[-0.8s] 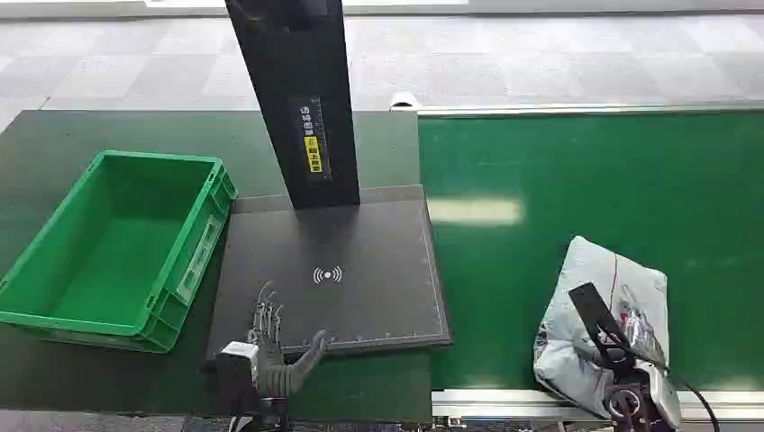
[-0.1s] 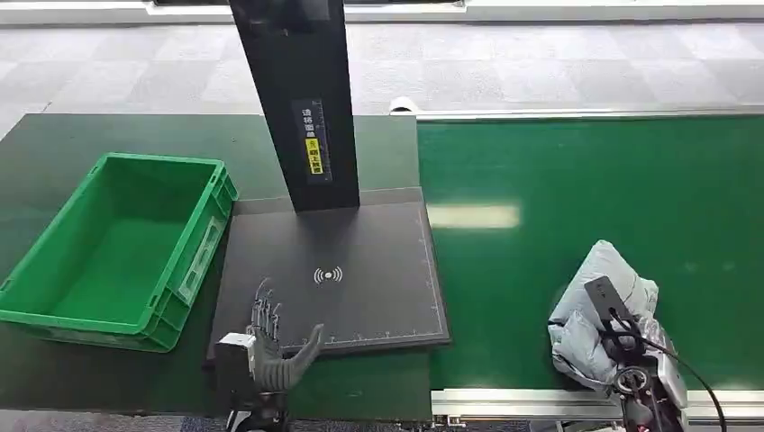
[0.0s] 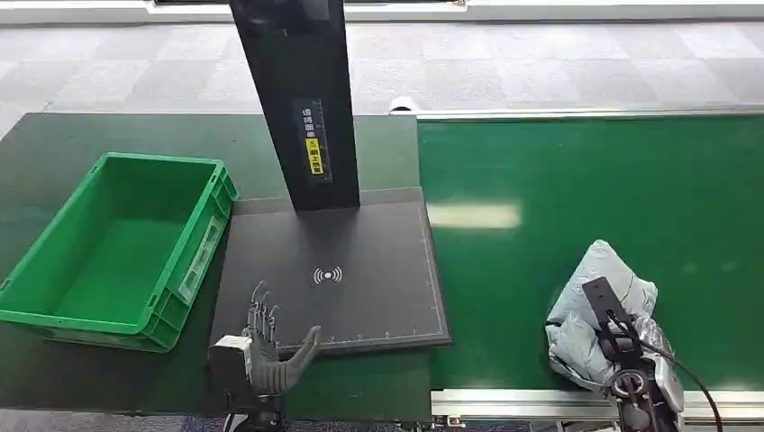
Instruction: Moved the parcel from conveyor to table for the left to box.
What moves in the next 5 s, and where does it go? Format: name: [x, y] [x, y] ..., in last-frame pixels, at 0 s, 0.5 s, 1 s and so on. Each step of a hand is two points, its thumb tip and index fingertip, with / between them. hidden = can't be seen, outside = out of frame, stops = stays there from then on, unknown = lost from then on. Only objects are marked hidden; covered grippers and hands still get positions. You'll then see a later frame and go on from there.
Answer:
grey plastic mailer parcel: [603, 316] [603, 304] [513, 293] [462, 285] [413, 276] [392, 287] [392, 296] [399, 300] [399, 300] [389, 296] [238, 212]
left robot hand: [316, 328]/[264, 283] [288, 323]/[228, 289] [246, 314]/[168, 289] [244, 303]/[164, 278] [245, 291]/[165, 267] [252, 289]/[175, 266] [298, 278]/[232, 238] [398, 289]/[365, 205] [424, 325]/[434, 283] [401, 303]/[407, 282] [237, 194]/[214, 174]
right robot hand: [589, 326]/[624, 303] [593, 302]/[639, 271] [505, 276]/[528, 242] [447, 266]/[466, 232] [391, 256]/[408, 224] [363, 278]/[386, 212] [431, 293]/[469, 204] [561, 300]/[636, 239] [485, 327]/[536, 285] [475, 337]/[525, 294] [470, 342]/[521, 300]

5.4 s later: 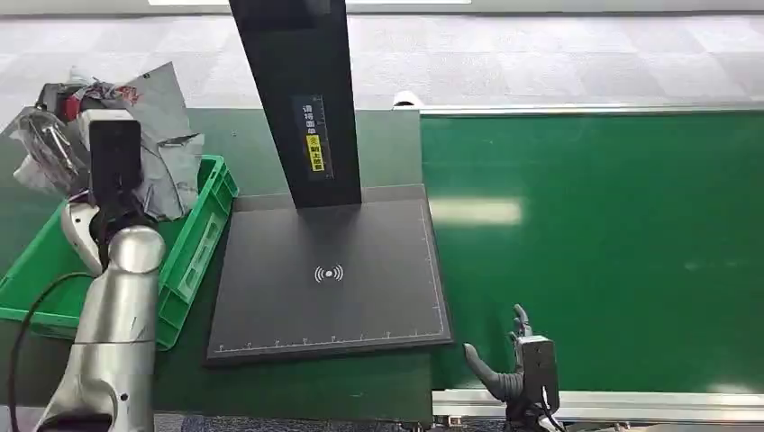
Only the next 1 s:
grey plastic mailer parcel: [117, 146] [156, 163] [174, 174]
left robot hand: [105, 107]/[60, 88] [129, 117]/[78, 83] [114, 89]/[17, 79]

